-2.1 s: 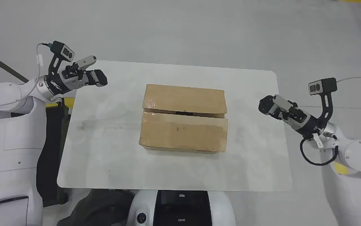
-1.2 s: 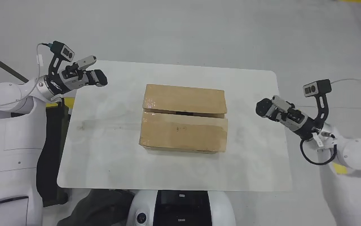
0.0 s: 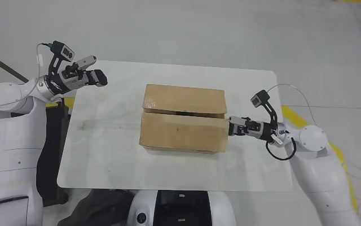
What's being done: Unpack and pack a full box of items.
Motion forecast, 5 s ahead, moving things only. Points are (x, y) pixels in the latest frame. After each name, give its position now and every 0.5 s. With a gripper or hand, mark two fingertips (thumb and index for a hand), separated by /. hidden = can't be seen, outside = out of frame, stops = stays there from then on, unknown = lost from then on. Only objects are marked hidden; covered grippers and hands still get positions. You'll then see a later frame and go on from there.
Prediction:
brown cardboard box: (184, 119) (184, 125) (183, 131) (183, 134) (183, 131) (183, 131) (183, 131) (183, 133) stops
robot's right gripper: (231, 118)/(223, 126) (237, 130)/(225, 133) (233, 159)/(223, 157) (218, 165)/(216, 168) (213, 156)/(216, 164) (212, 165)/(215, 171) (207, 164)/(212, 170) (224, 158)/(221, 161) (263, 123)/(247, 128) (285, 98)/(262, 109) (285, 98)/(262, 109)

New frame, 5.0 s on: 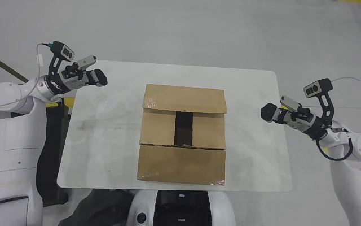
brown cardboard box: (183, 135) (183, 135) (183, 135) (183, 135) (183, 135) (183, 135) (183, 135) (184, 135) (185, 132) (185, 124) (185, 122)
robot's left gripper: (109, 75)/(93, 58) (110, 76)/(95, 58) (131, 101)/(124, 96) (144, 115)/(137, 112) (151, 128)/(148, 121) (147, 120)/(144, 107) (149, 109)/(144, 91) (151, 101)/(141, 77) (156, 89)/(144, 59) (161, 70)/(153, 37) (168, 62)/(164, 27)

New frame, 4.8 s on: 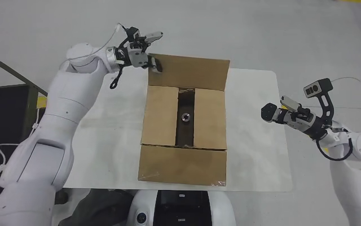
robot's left gripper: (165, 66)/(160, 32) (166, 60)/(166, 26) (166, 72)/(176, 44) (167, 75)/(178, 48) (158, 52)/(158, 20) (134, 63)/(129, 38) (113, 75)/(102, 59) (93, 75)/(75, 59) stops
robot's right gripper: (284, 98)/(262, 109) (285, 98)/(262, 109) (285, 98)/(262, 109) (284, 98)/(262, 109) (285, 98)/(262, 109) (285, 98)/(262, 109) (284, 98)/(262, 109) (284, 98)/(262, 109) (285, 98)/(262, 109) (271, 99)/(254, 112) (222, 110)/(221, 124)

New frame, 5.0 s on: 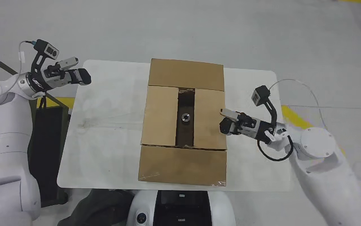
brown cardboard box: (184, 123) (184, 123) (184, 123) (184, 123) (184, 123) (184, 123) (184, 123) (182, 123) (177, 122) (174, 121) (174, 121)
robot's left gripper: (92, 75)/(74, 59) (92, 75)/(74, 59) (92, 75)/(74, 59) (92, 75)/(74, 59) (92, 75)/(74, 59) (92, 75)/(74, 59) (92, 75)/(74, 59) (92, 73)/(74, 58) (100, 72)/(73, 58) (120, 77)/(105, 58) (120, 78)/(110, 58)
robot's right gripper: (222, 110)/(221, 124) (196, 114)/(202, 127) (196, 114)/(201, 127) (176, 122)/(187, 132) (162, 126)/(174, 135) (155, 130)/(166, 134) (141, 132)/(154, 130) (123, 138)/(139, 130) (111, 139)/(133, 129) (104, 141)/(129, 130) (112, 136)/(135, 126)

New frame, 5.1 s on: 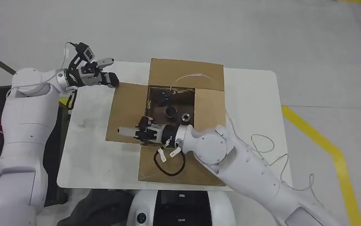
robot's left gripper: (120, 80)/(111, 59) (125, 86)/(122, 68) (131, 92)/(132, 75) (132, 98)/(134, 81) (126, 91)/(121, 75) (124, 86)/(117, 70) (147, 89)/(150, 73) (151, 88)/(157, 71) (155, 89)/(163, 73) (177, 99)/(195, 87) (189, 102)/(212, 95)
robot's right gripper: (118, 131)/(141, 123) (159, 116)/(174, 117) (183, 118)/(191, 119) (185, 119)/(192, 120) (186, 122)/(192, 123) (188, 135)/(192, 134) (196, 147)/(196, 146) (195, 151)/(195, 151) (194, 151)/(193, 151) (192, 165)/(191, 162) (192, 167)/(190, 165)

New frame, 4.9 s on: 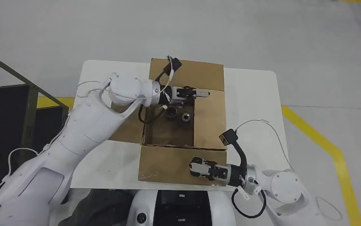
brown cardboard box: (174, 121) (174, 121) (174, 121) (174, 121) (178, 121) (182, 120) (185, 120) (186, 120) (186, 120) (184, 120) (179, 120)
robot's left gripper: (187, 101)/(209, 93) (195, 101)/(218, 95) (201, 100)/(222, 91) (208, 102)/(226, 89) (206, 103)/(219, 87) (189, 104)/(198, 90) (165, 95)/(167, 82) (132, 77)/(120, 59) (106, 63)/(87, 40) stops
robot's right gripper: (192, 167)/(190, 165) (192, 160)/(190, 160) (189, 154)/(190, 158) (195, 141)/(196, 147) (221, 138)/(214, 141) (242, 125)/(231, 131) (251, 110)/(240, 121) (250, 103)/(241, 117) (249, 101)/(241, 115) (254, 93)/(249, 108) (243, 91)/(242, 110)

